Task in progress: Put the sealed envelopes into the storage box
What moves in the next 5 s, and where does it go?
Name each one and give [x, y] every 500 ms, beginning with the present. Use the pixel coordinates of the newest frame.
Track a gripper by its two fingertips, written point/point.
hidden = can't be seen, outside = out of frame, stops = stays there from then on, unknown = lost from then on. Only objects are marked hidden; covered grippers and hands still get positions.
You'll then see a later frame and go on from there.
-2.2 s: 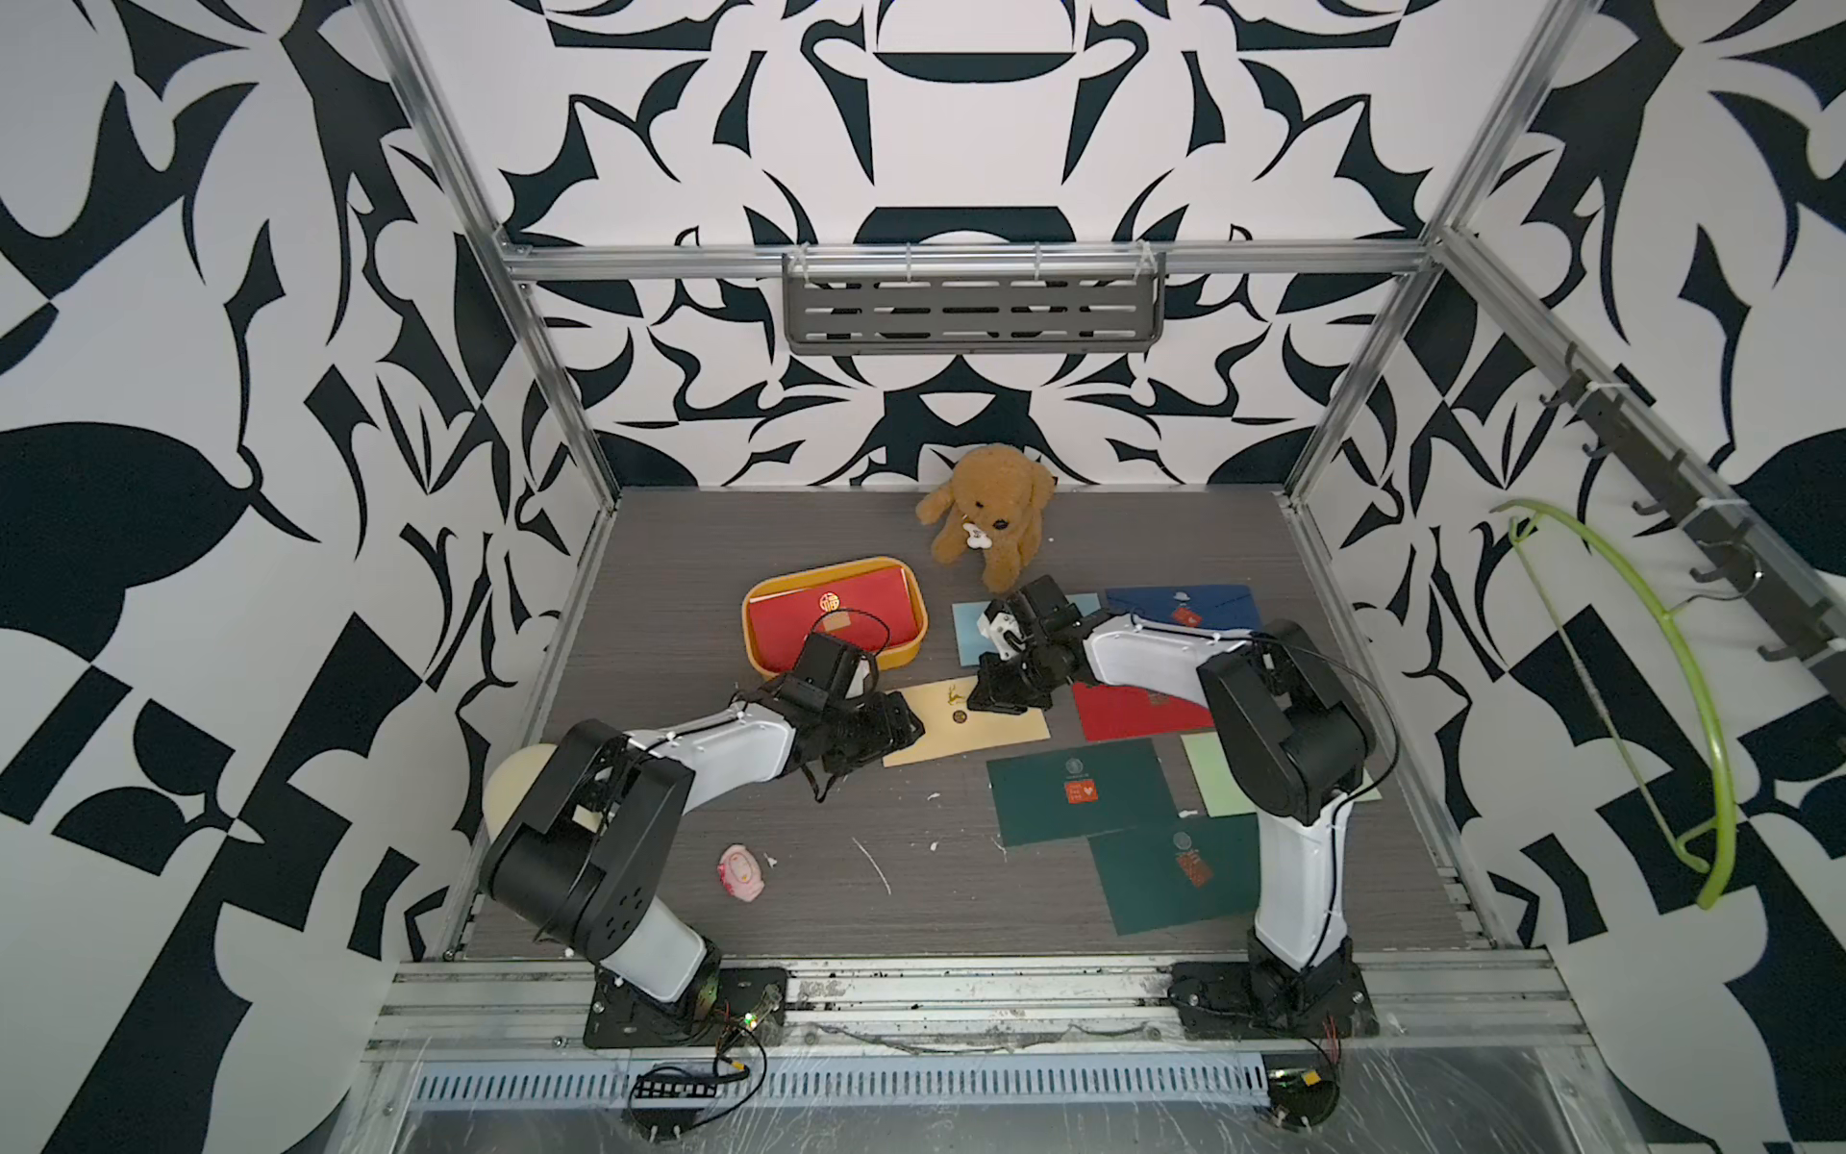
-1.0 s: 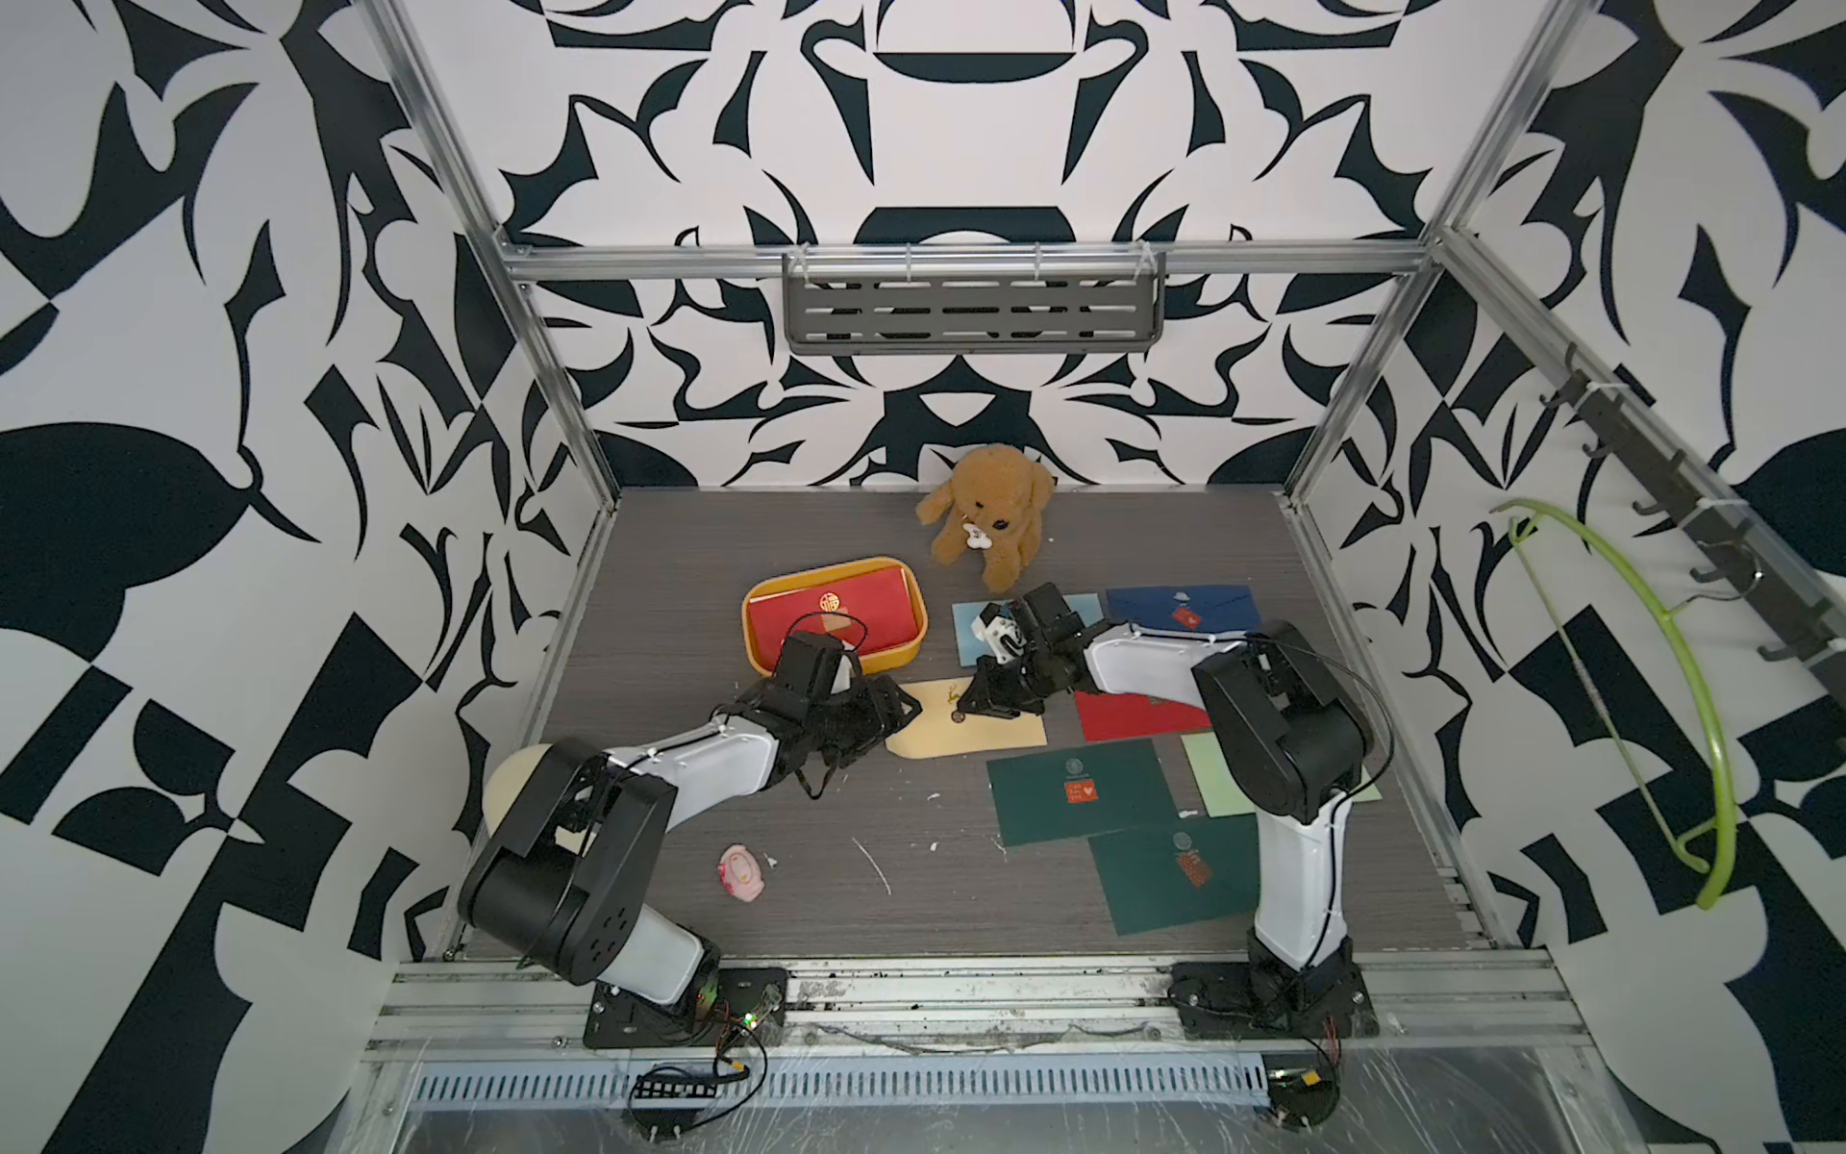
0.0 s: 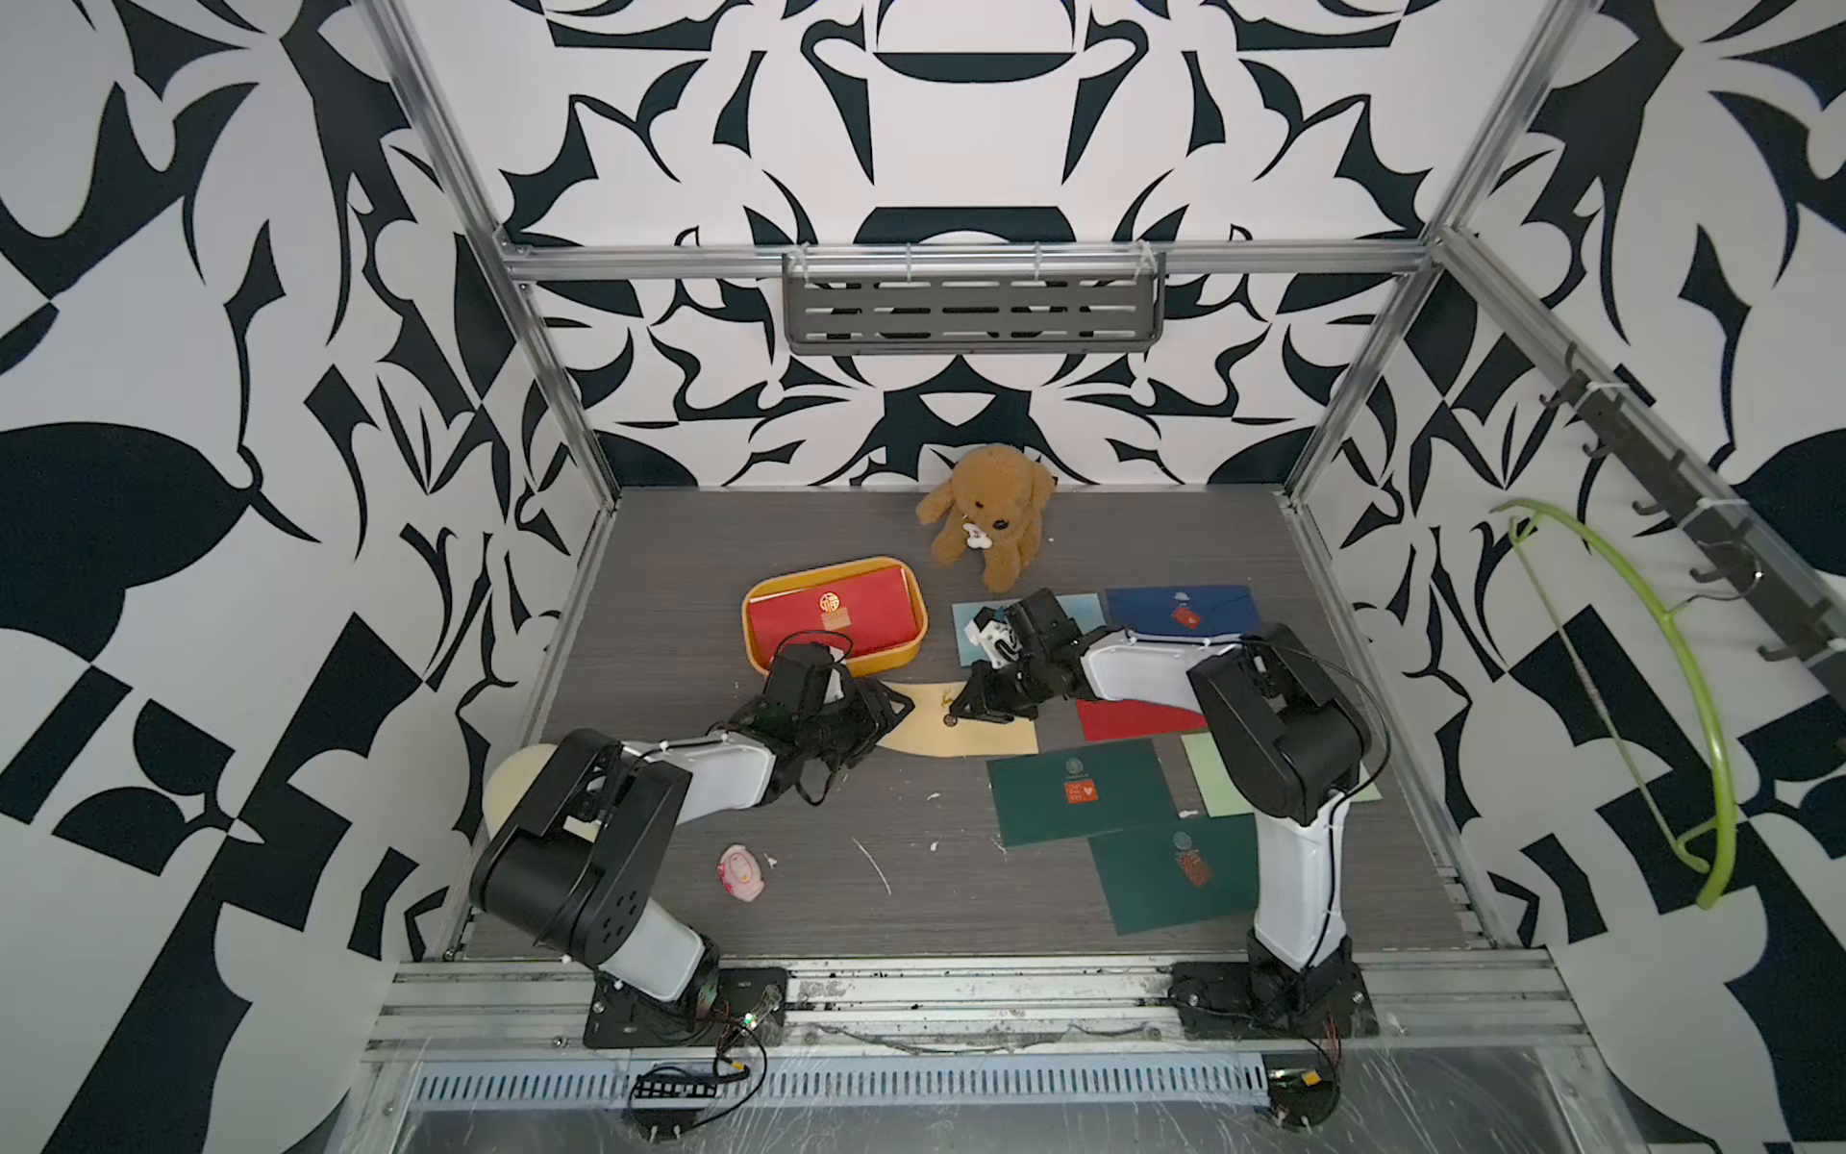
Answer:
yellow storage box: [834, 617] [834, 617] [834, 617] [834, 617] [834, 617] [834, 617] [836, 620] [838, 623] [833, 629] [829, 658] [883, 707]
cream yellow envelope: [955, 718] [952, 724] [958, 713] [981, 701] [1001, 695] [987, 692] [989, 672] [989, 663] [960, 671] [944, 665] [940, 664]
red envelope: [834, 617] [834, 617] [834, 617] [834, 617] [834, 617] [834, 617] [836, 617] [836, 620] [833, 626] [831, 655] [884, 705]
robot's left gripper: [888, 728]/[913, 705] [891, 738]/[897, 733] [900, 712]/[901, 712] [925, 685]/[926, 684] [938, 677]/[939, 677] [925, 672]/[926, 672] [849, 648]/[868, 640] [748, 645]/[783, 624] [740, 674]/[760, 661] [740, 686]/[746, 683] [792, 720]/[797, 719]
robot's right gripper: [954, 718]/[954, 718] [954, 721]/[954, 721] [966, 686]/[978, 686] [989, 666]/[1009, 652] [989, 661]/[1001, 640] [995, 661]/[995, 661] [1002, 642]/[1002, 642] [1008, 632]/[1008, 632] [970, 651]/[970, 651] [954, 637]/[954, 637] [939, 629]/[939, 629]

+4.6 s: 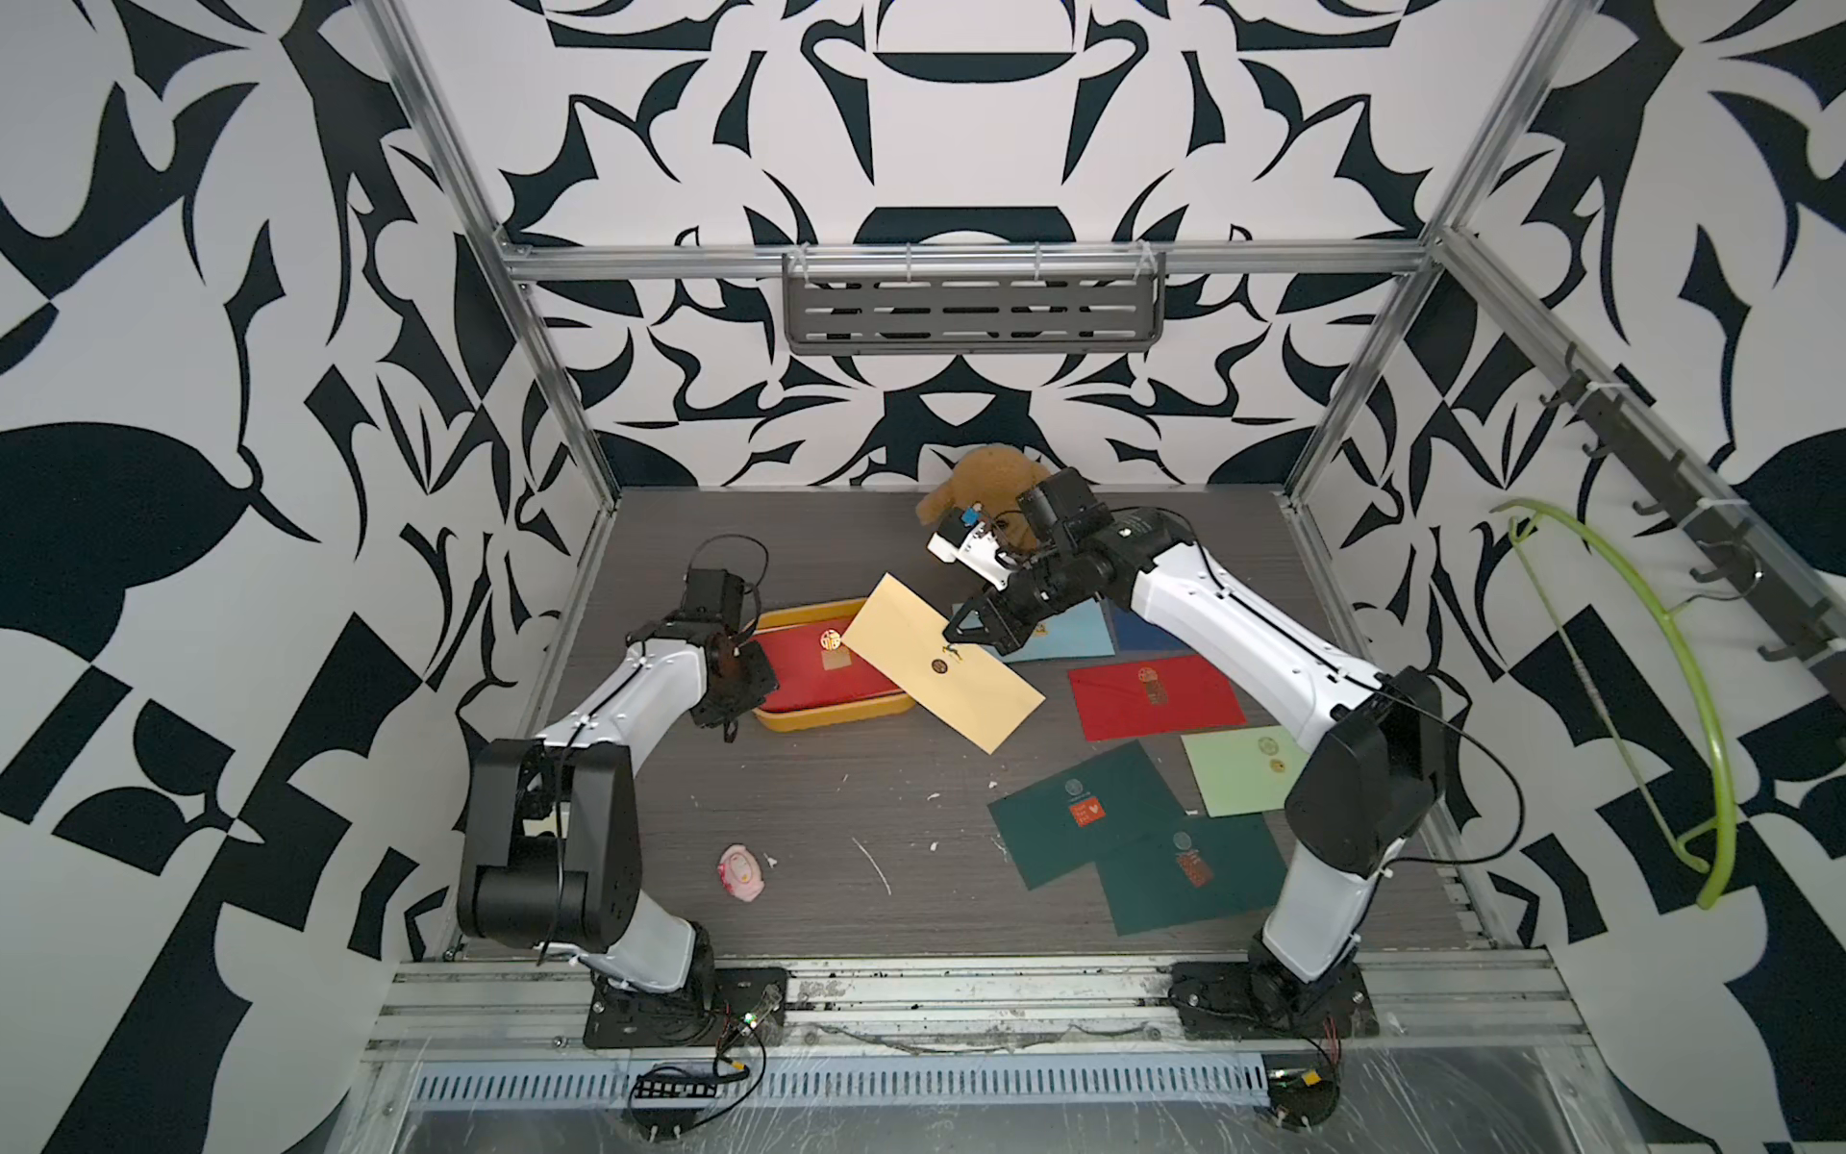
yellow storage box: [828, 664] [897, 718] [909, 727] [909, 731] [887, 716] [851, 689] [835, 677] stops
cream yellow envelope: [940, 664] [940, 664] [914, 672] [908, 715] [885, 716] [850, 689] [835, 677] stops
red envelope: [831, 661] [897, 715] [909, 724] [911, 724] hidden hidden hidden hidden hidden hidden hidden
dark green envelope: [1085, 811] [1085, 811] [1085, 811] [1085, 811] [1085, 811] [1085, 811] [1085, 811] [1085, 811] [1038, 788] [1015, 782] [1015, 781]
robot's left gripper: [748, 698]/[754, 696] [796, 722]/[802, 721] [806, 726]/[812, 725] [805, 726]/[810, 725] [798, 725]/[803, 724] [743, 714]/[750, 710] [782, 706]/[826, 691] [880, 789]/[922, 777] [884, 787]/[927, 772] [890, 799]/[932, 786] [913, 795]/[952, 781]
robot's right gripper: [948, 635]/[948, 635] [939, 635]/[939, 635] [913, 643]/[913, 643] [908, 678]/[908, 678] [897, 690]/[906, 673] [968, 652]/[996, 635] [1045, 770]/[1078, 764] [1035, 784]/[1067, 784] [991, 748]/[1020, 756] [987, 727]/[1019, 733] [1068, 774]/[1111, 781]

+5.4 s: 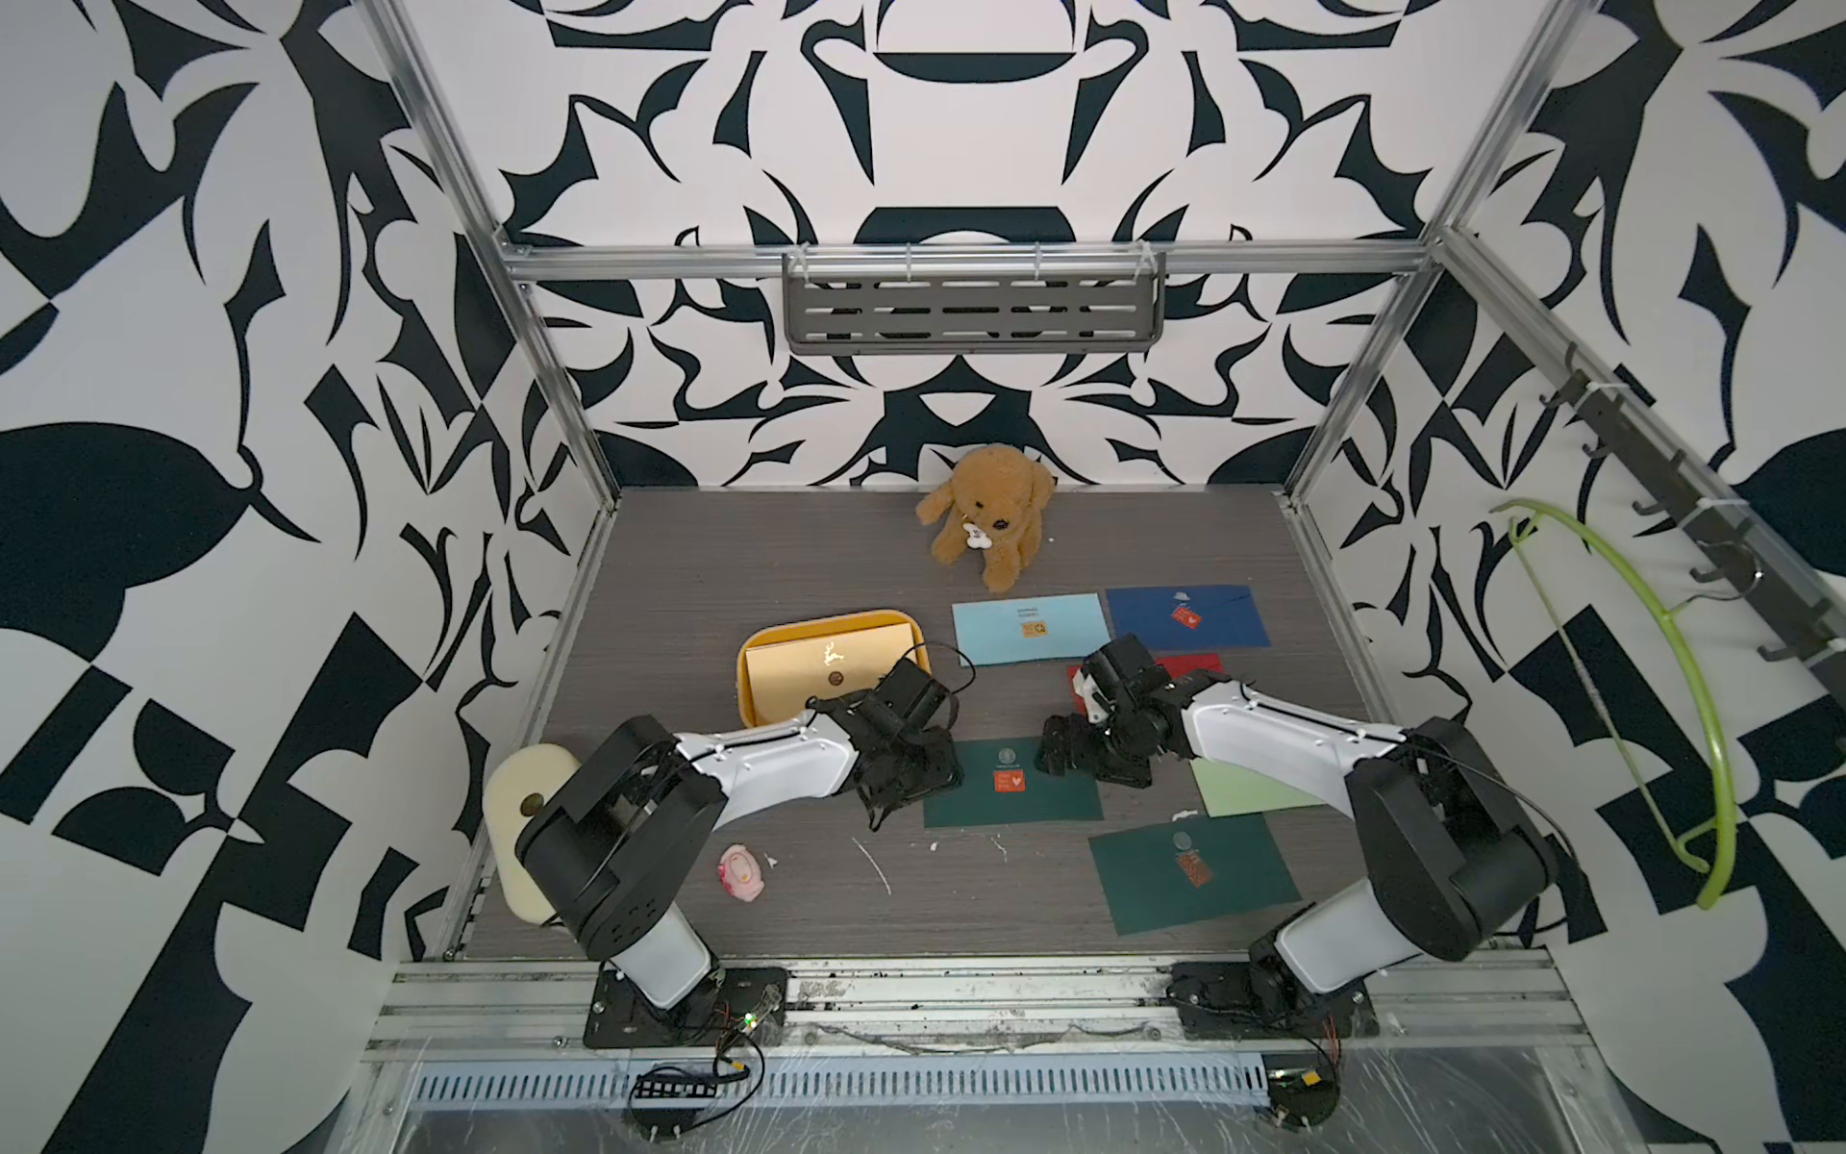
dark green envelope: [1012, 779] [1014, 777] [1015, 774] [1014, 779] [1012, 786] [1013, 789] [1016, 792] [1006, 786] [912, 710] [826, 651] [801, 654]
robot's left gripper: [923, 790]/[961, 777] [925, 788]/[965, 776] [927, 788]/[965, 775] [918, 776]/[956, 769] [971, 731]/[992, 738] [984, 745]/[1004, 754] [993, 755]/[1008, 763] [993, 765]/[994, 765] [962, 742]/[962, 742] [783, 639]/[784, 639] [772, 642]/[773, 642]
robot's right gripper: [1038, 765]/[1094, 776] [1028, 761]/[1084, 773] [1003, 777]/[1062, 780] [1006, 784]/[1051, 779] [1008, 793]/[1050, 779] [1010, 794]/[1050, 780] [1017, 788]/[1056, 776] [1021, 783]/[1067, 770] [1052, 641]/[1096, 636] [953, 653]/[990, 650] [922, 668]/[930, 667]

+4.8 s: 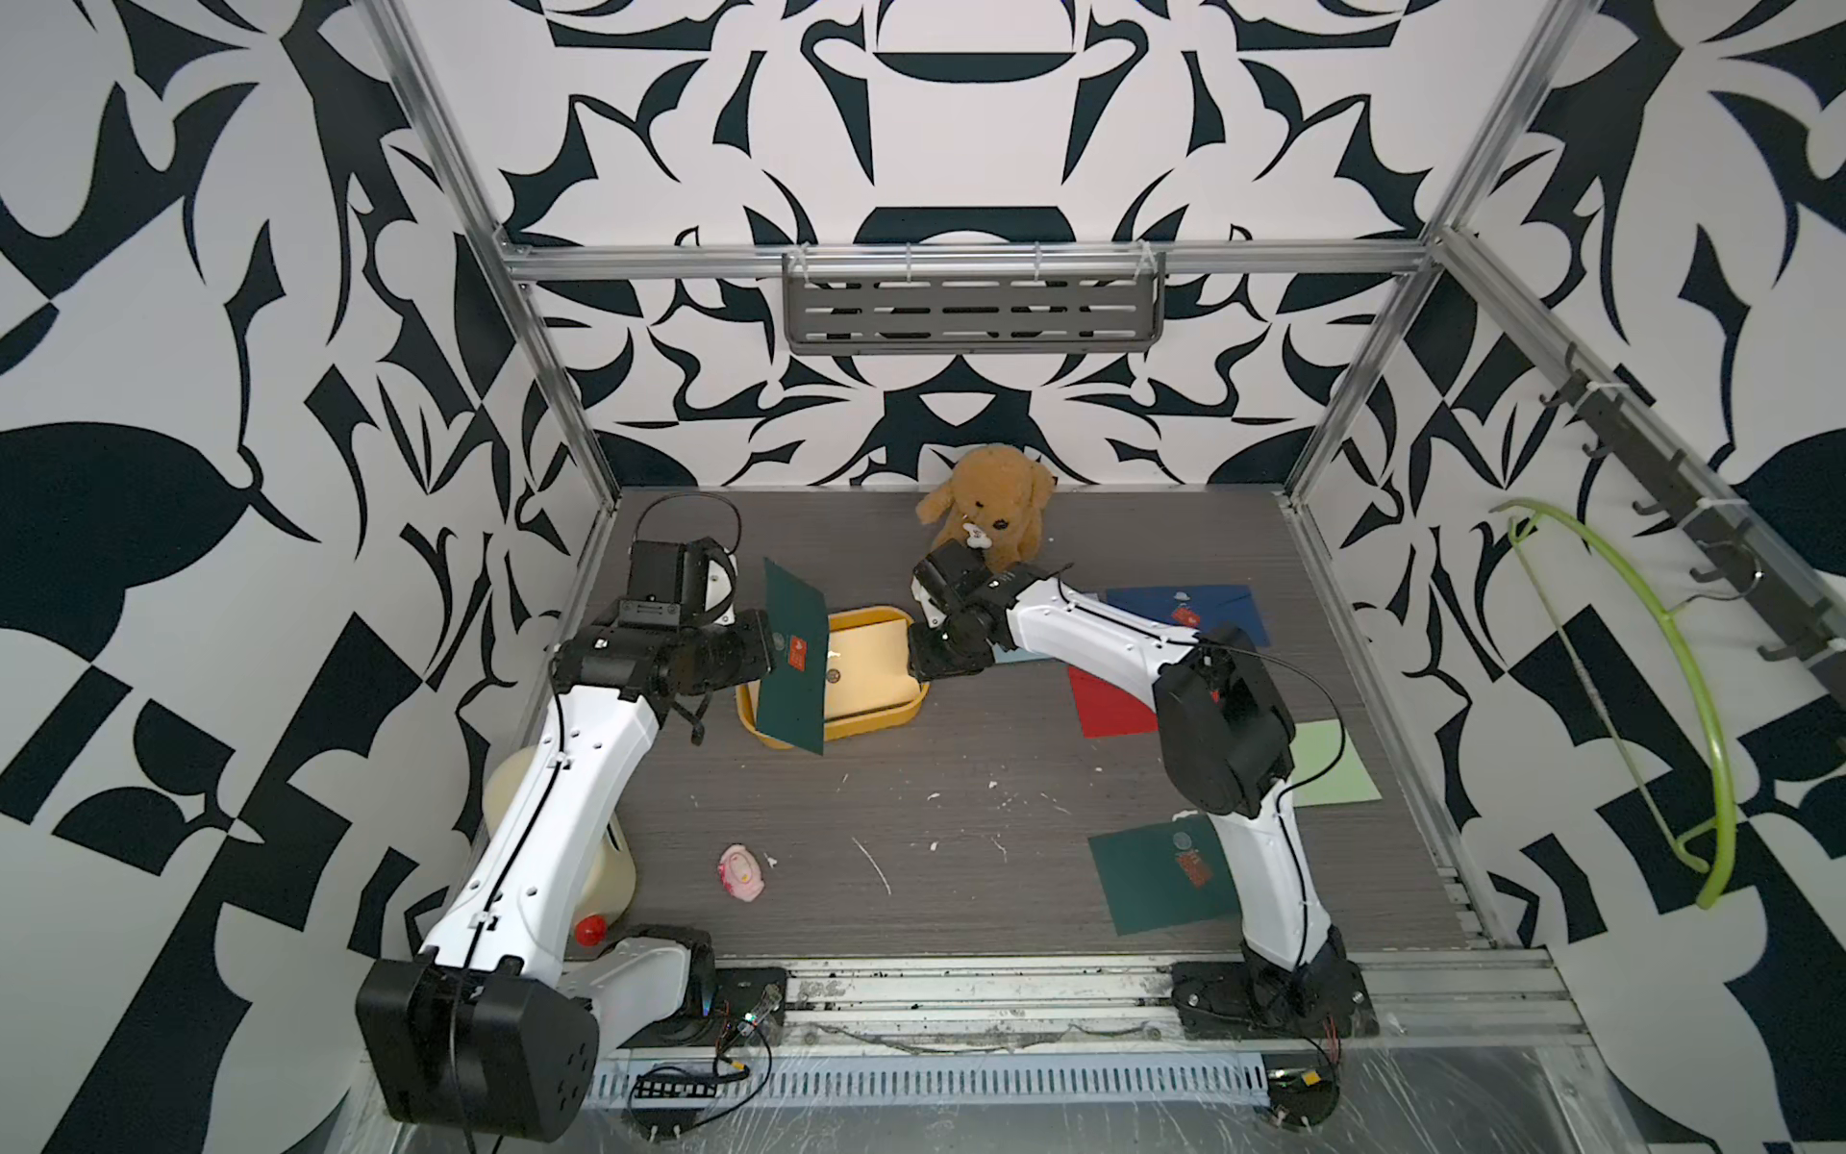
yellow storage box: [834, 678] [858, 708] [891, 770] [886, 770] [880, 765] [850, 697] [830, 677] stops
cream yellow envelope: [834, 678] [859, 709] [894, 773] [886, 773] hidden hidden hidden hidden hidden hidden hidden
dark green envelope: [793, 658] [825, 679] [877, 747] [883, 762] [880, 765] [848, 695] [830, 677] stops
light blue envelope: [1033, 629] [1033, 629] [1033, 629] [1033, 629] [1033, 629] [1033, 629] [1033, 629] [1033, 629] [1022, 649] [1006, 699] [1003, 752]
robot's left gripper: [767, 648]/[768, 648] [822, 657]/[823, 657] [853, 720]/[854, 721] [858, 732]/[860, 734] [819, 672]/[856, 690] [770, 662]/[818, 664] [801, 701]/[848, 696] [874, 763]/[921, 757] [864, 800]/[911, 789] [860, 781]/[904, 762] [832, 768]/[876, 749]
robot's right gripper: [912, 668]/[938, 666] [949, 687]/[953, 686] [974, 728]/[978, 727] [967, 729]/[971, 728] [965, 729]/[969, 728] [919, 673]/[926, 673] [922, 645]/[953, 646] [987, 624]/[1016, 625] [986, 653]/[1013, 649] [952, 730]/[977, 719] [947, 771]/[972, 762]

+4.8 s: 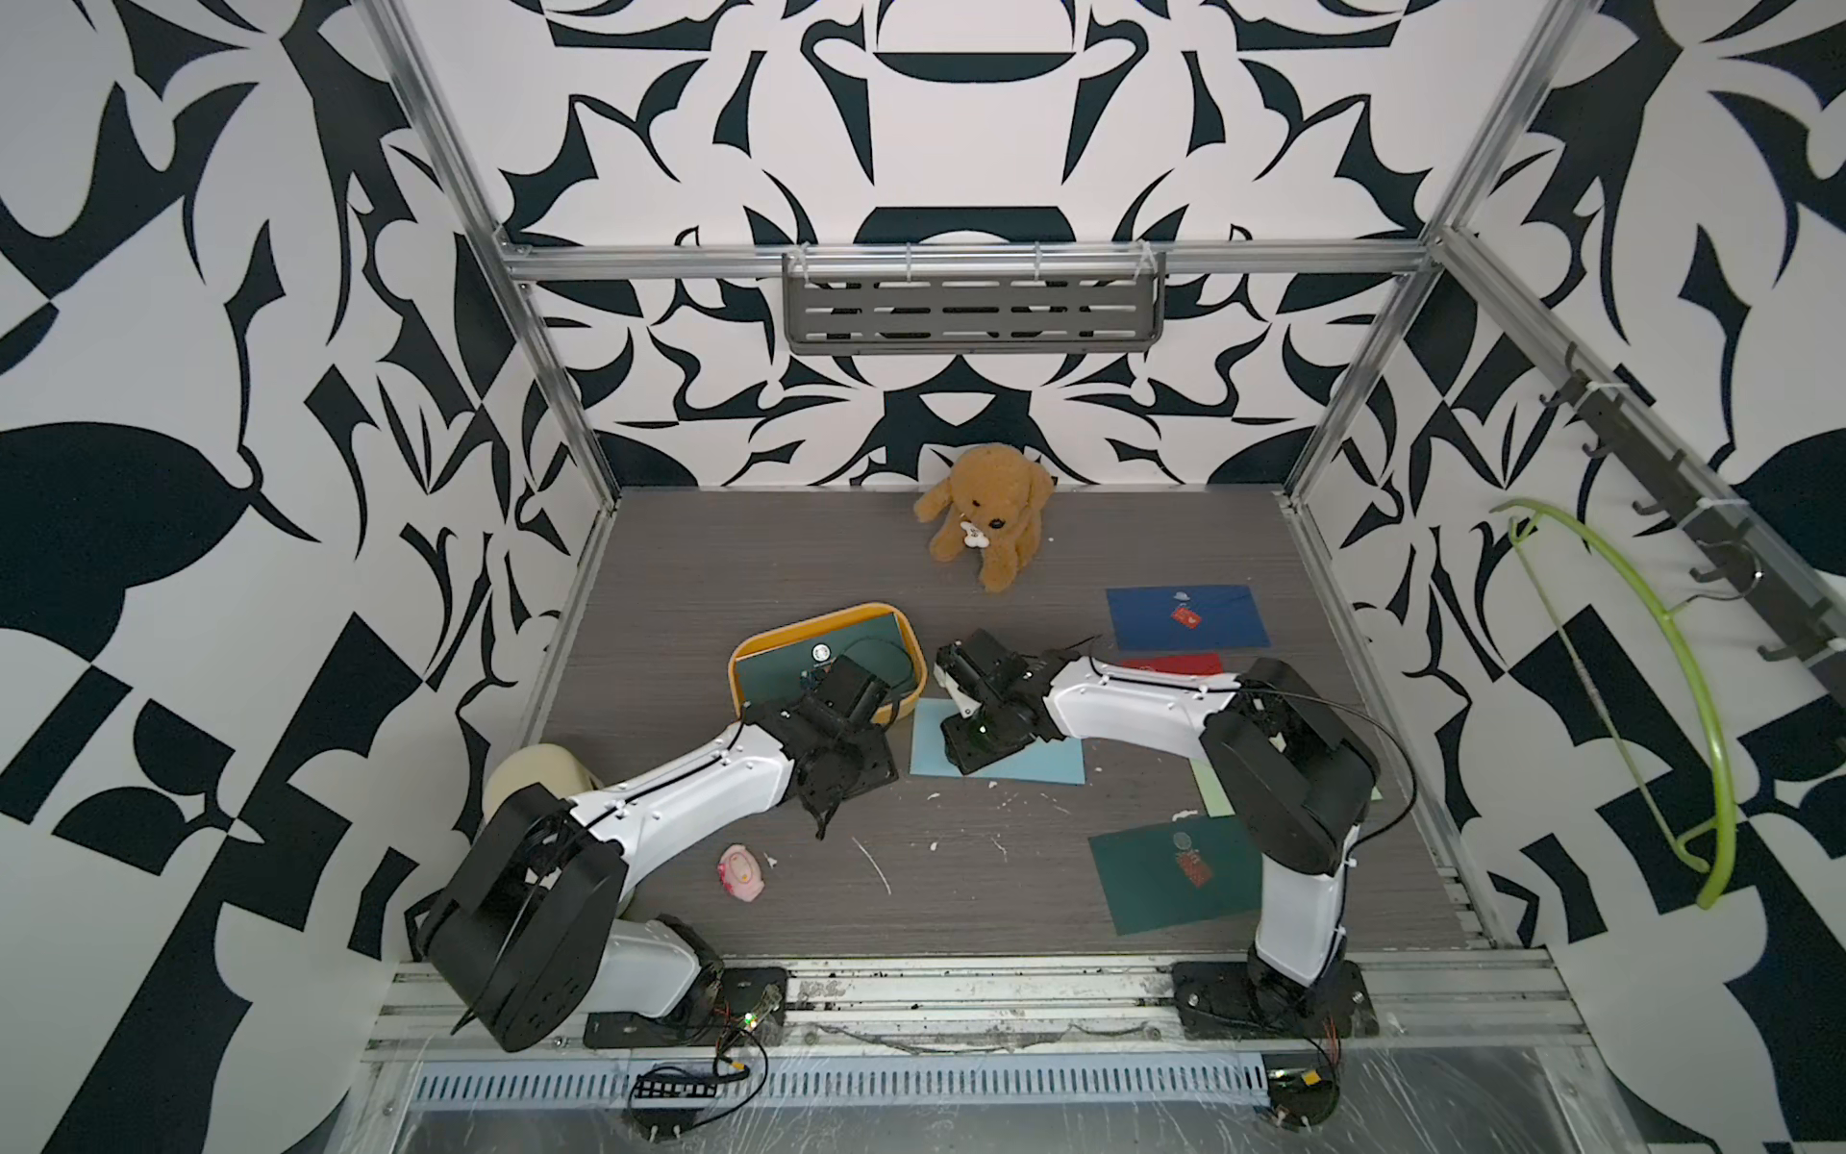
robot's left gripper: [841, 784]/[886, 765] [862, 791]/[907, 778] [909, 793]/[955, 782] [923, 779]/[967, 770] [920, 775]/[964, 765] [920, 771]/[963, 759] [920, 769]/[962, 758] [918, 768]/[960, 758] [902, 782]/[946, 772] [879, 802]/[923, 788] [893, 811]/[934, 791]
robot's right gripper: [949, 759]/[974, 749] [965, 789]/[997, 776] [1047, 751]/[1106, 749] [1058, 766]/[1113, 776] [1043, 756]/[1093, 771] [1041, 753]/[1090, 768] [1036, 749]/[1088, 765] [1027, 744]/[1084, 758] [1022, 764]/[1077, 771] [1017, 757]/[1052, 756] [1007, 778]/[1015, 777]

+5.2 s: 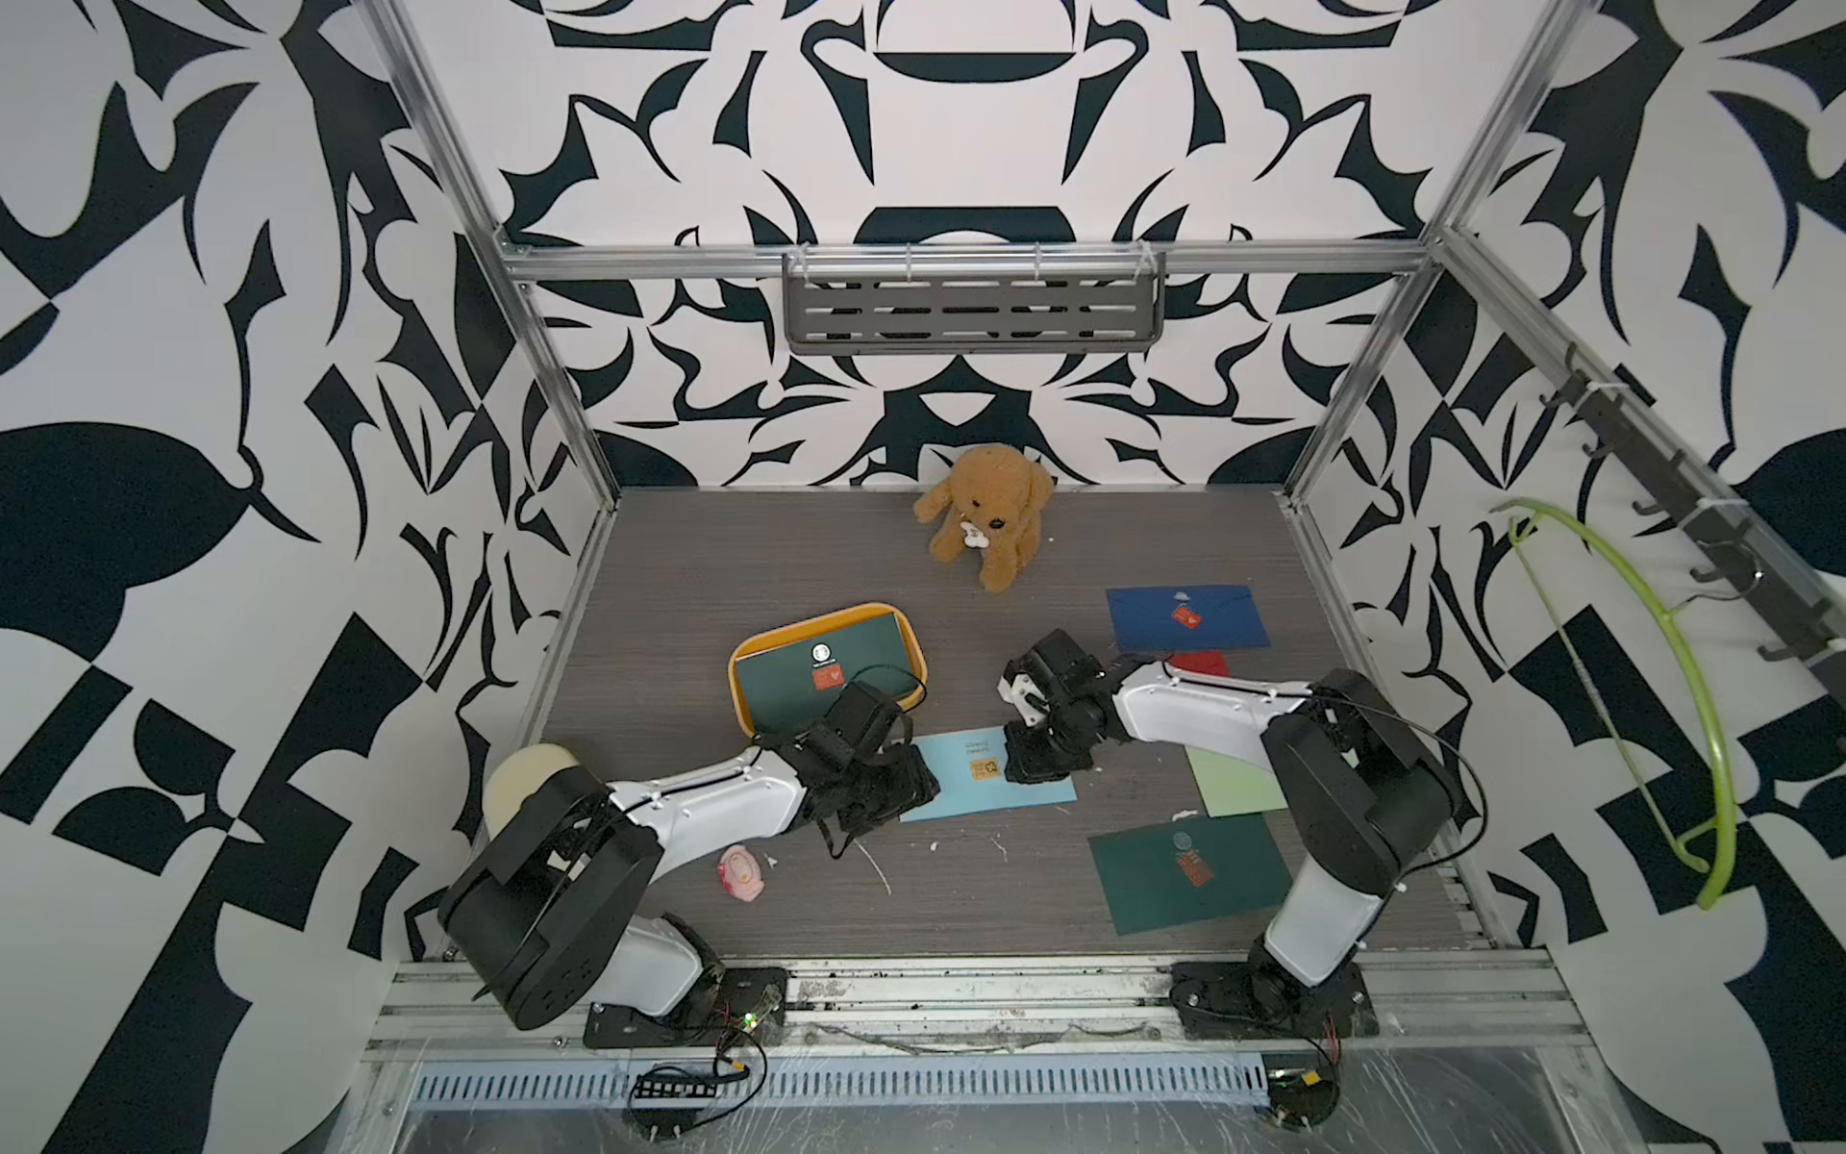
robot's left gripper: [897, 809]/[938, 789] [899, 806]/[937, 785] [880, 806]/[920, 788] [897, 801]/[939, 785] [900, 802]/[939, 783] [925, 770]/[958, 749] [897, 787]/[928, 776] [879, 799]/[917, 786] [898, 790]/[936, 779] stops

